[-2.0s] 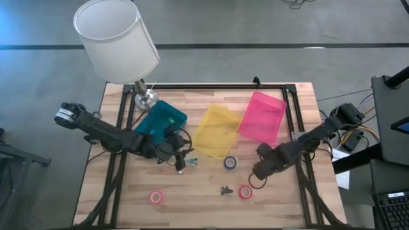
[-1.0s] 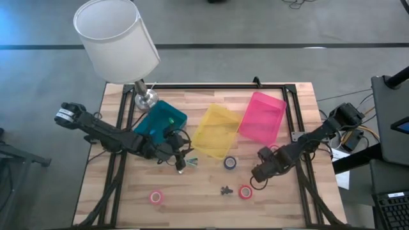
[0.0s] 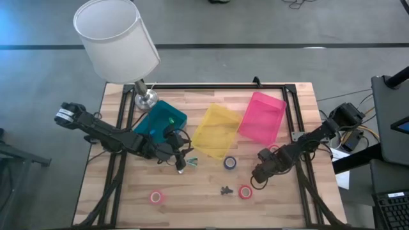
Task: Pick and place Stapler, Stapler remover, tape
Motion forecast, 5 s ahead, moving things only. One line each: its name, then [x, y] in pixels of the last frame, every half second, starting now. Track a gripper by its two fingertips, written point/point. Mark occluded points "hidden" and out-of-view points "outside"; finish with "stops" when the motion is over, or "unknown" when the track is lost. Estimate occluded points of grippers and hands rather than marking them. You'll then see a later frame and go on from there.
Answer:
yellow mini stapler: hidden hidden [235, 172] [234, 174] [233, 174] [230, 171] [228, 167] [196, 137] [171, 125] [160, 125] [161, 125]
robot's left gripper: [191, 140]/[194, 147] [192, 141]/[195, 148] [213, 158]/[213, 165] [231, 170]/[231, 177] [232, 170]/[232, 176] [232, 171]/[232, 174] [226, 165]/[226, 168] [197, 135]/[198, 138] [170, 124]/[172, 126] [159, 124]/[161, 125] [160, 122]/[165, 125]
robot's right gripper: [265, 175]/[267, 174] [257, 177]/[259, 175] [235, 178]/[235, 175] [234, 179]/[234, 176] [235, 179]/[234, 175] [235, 179]/[234, 175] [242, 177]/[243, 173] stops

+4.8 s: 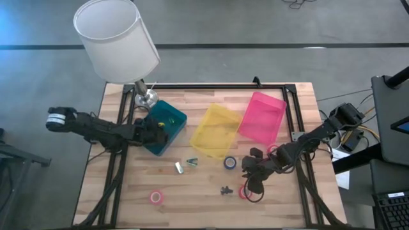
robot's left gripper: [158, 123]/[163, 125] [172, 119]/[177, 125] [179, 150]/[180, 158] [175, 158]/[174, 166] [183, 166]/[181, 173] [193, 170]/[191, 178] [196, 176]/[192, 182] [198, 173]/[193, 178] [188, 168]/[182, 171] [185, 167]/[179, 169] [183, 166]/[179, 168]

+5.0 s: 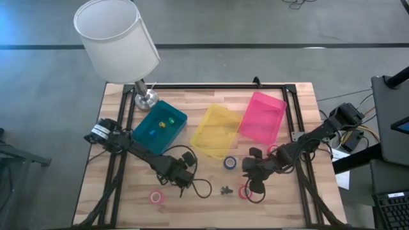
robot's left gripper: [183, 166]/[179, 168] [192, 165]/[191, 166] [220, 145]/[220, 147] [216, 132]/[216, 136] [217, 129]/[217, 136] [197, 160]/[196, 167] [193, 161]/[193, 167] [194, 158]/[194, 164] [195, 159]/[194, 164] [198, 160]/[198, 161] [218, 142]/[218, 144]

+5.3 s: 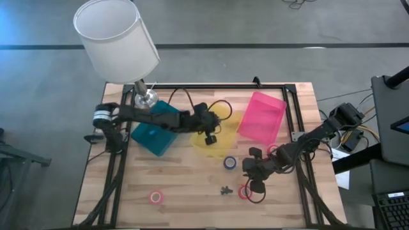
robot's left gripper: [218, 122]/[218, 123] [213, 121]/[214, 123] [218, 121]/[220, 127] [220, 163]/[219, 170] [209, 174]/[208, 182] [198, 172]/[198, 179] [195, 175]/[196, 182] stops
robot's right gripper: [244, 176]/[244, 173] [244, 176]/[244, 173] [244, 176]/[244, 173] [238, 172]/[239, 169] [227, 177]/[227, 174] [221, 183]/[220, 176] [233, 195]/[232, 188] [230, 194]/[230, 187] [226, 195]/[226, 192] [223, 174]/[223, 172] [220, 131]/[221, 129]

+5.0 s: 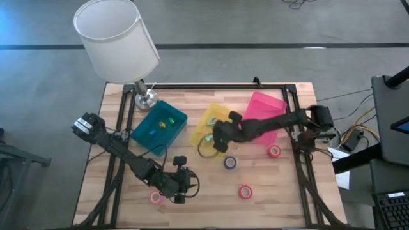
robot's right gripper: [220, 131]/[221, 129] [224, 124]/[225, 122] [224, 125]/[226, 122] [226, 134]/[228, 130] [233, 161]/[234, 158] [236, 163]/[238, 160] [232, 160]/[234, 157] [232, 162]/[234, 159] [249, 158]/[250, 157] [263, 126]/[264, 125] [260, 120]/[262, 119]

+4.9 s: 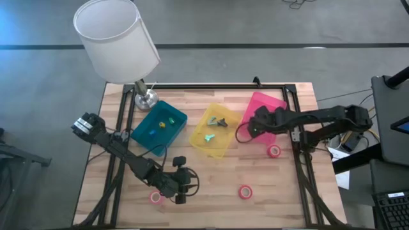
robot's right gripper: [261, 120]/[262, 119] [262, 120]/[264, 119] [259, 120]/[264, 117] [255, 134]/[259, 130] [267, 163]/[271, 159] [273, 156]/[277, 152] [269, 157]/[273, 154] [267, 158]/[270, 156] [248, 158]/[248, 157] [251, 128]/[252, 127] [251, 130]/[254, 128]

